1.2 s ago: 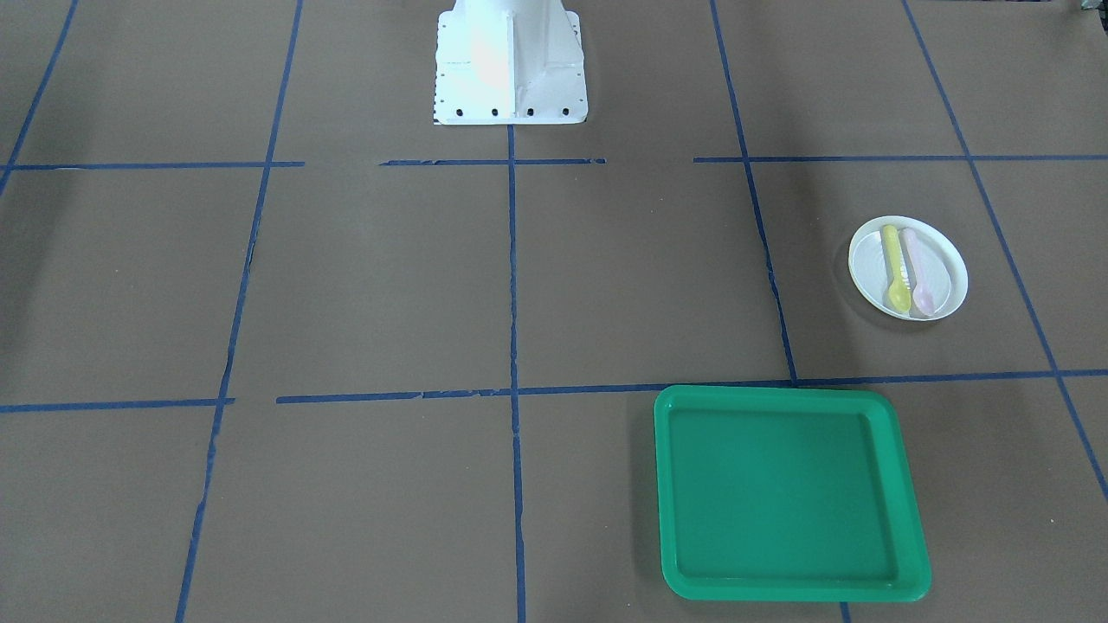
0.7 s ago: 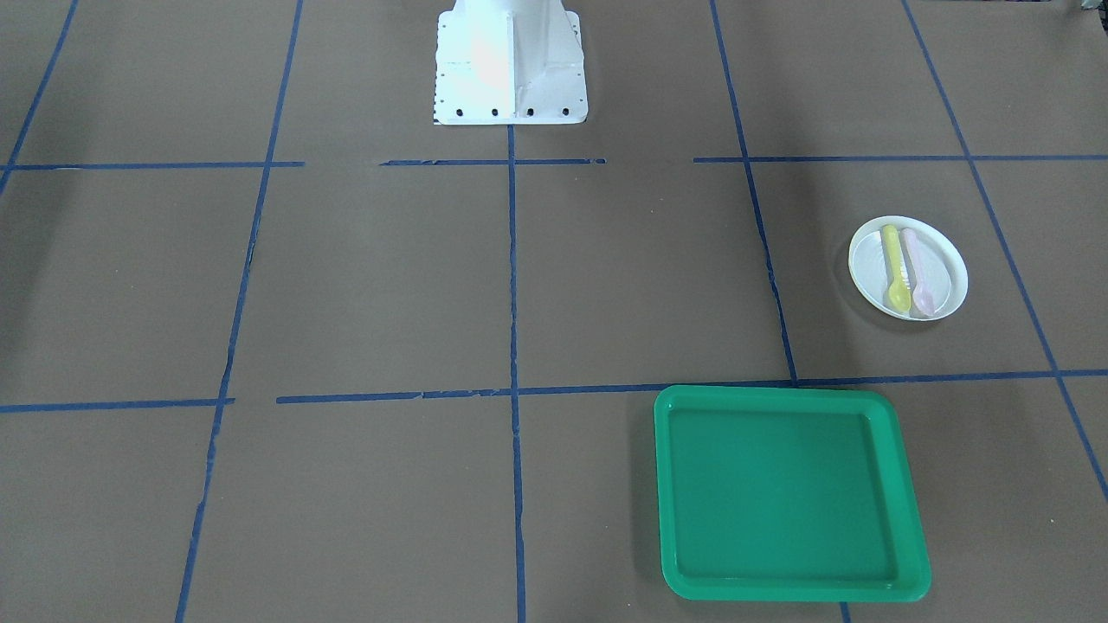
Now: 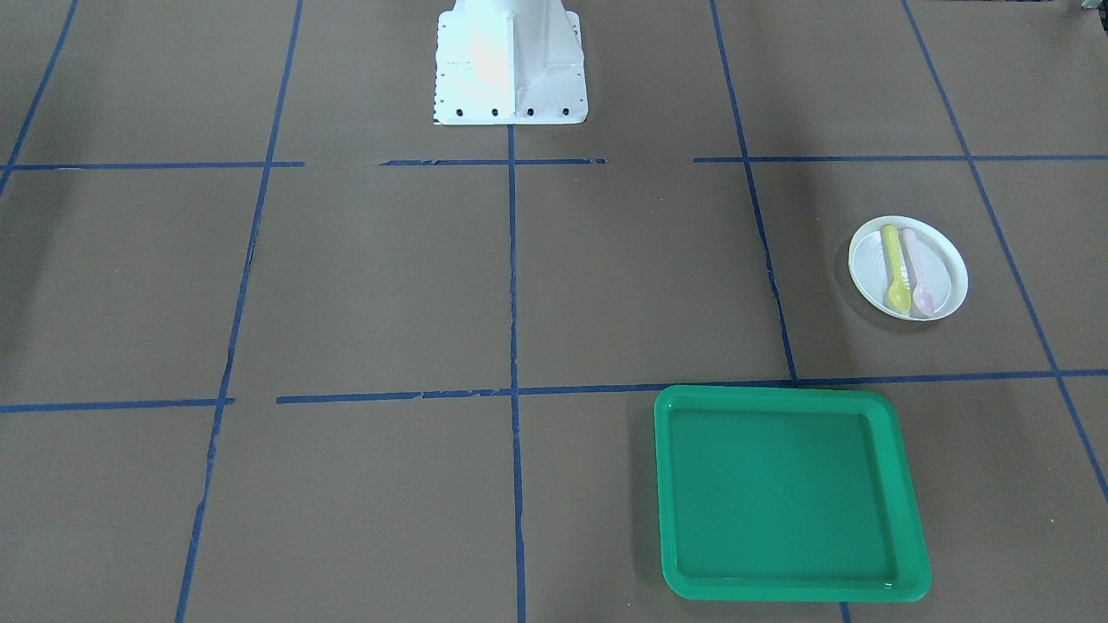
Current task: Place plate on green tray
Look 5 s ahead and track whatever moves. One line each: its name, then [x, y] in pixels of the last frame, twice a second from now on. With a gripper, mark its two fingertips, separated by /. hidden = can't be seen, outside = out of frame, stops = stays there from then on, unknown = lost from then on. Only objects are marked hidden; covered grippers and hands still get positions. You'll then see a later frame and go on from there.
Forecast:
white plate: [907, 268] [907, 268] [907, 268] [899, 258] [891, 247] [867, 248] [842, 314] [817, 400] [792, 486] [785, 500] [783, 500]
yellow spoon: [895, 270] [895, 270] [895, 270] [884, 256] [872, 242] [848, 245] [821, 312] [795, 400] [768, 489] [762, 503] [760, 502]
pink spoon: [918, 275] [918, 275] [918, 275] [905, 263] [893, 250] [867, 253] [843, 319] [819, 405] [795, 491] [790, 506] [788, 507]
robot's left gripper: outside outside/[1066, 244] [1026, 270]/[977, 260] [978, 267]/[939, 257] [942, 259]/[940, 258] [918, 248]/[917, 247] [889, 325]/[888, 326] [892, 447]/[890, 447] [849, 462]/[847, 463] [882, 428]/[845, 449] [1077, 362]/[1016, 370]

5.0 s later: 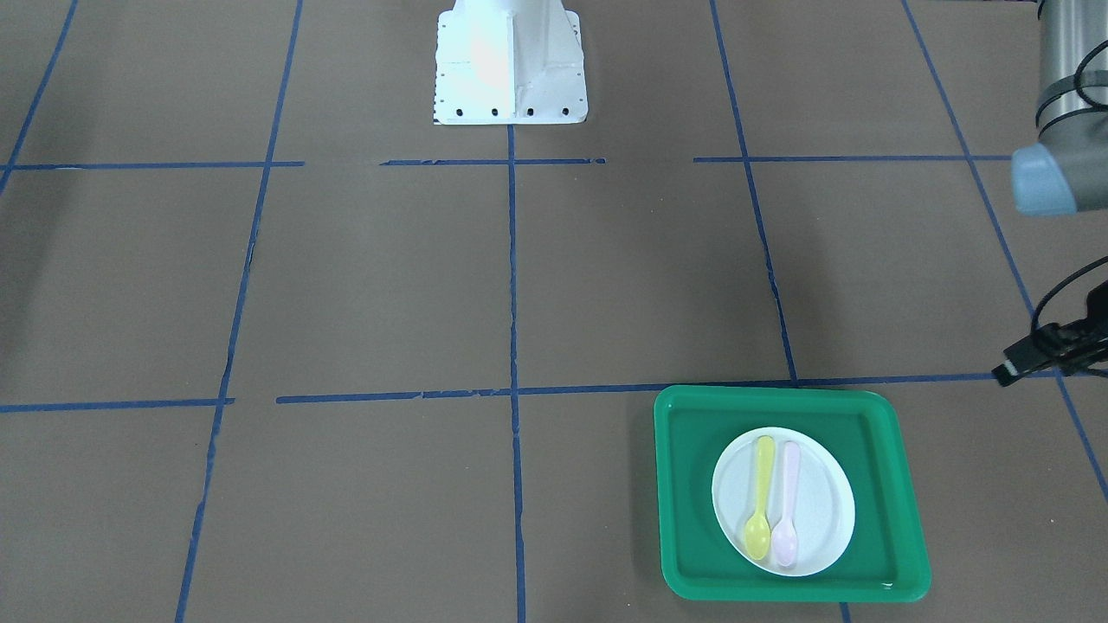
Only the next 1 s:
robot's left gripper: [1057, 371]/[998, 380] outside outside

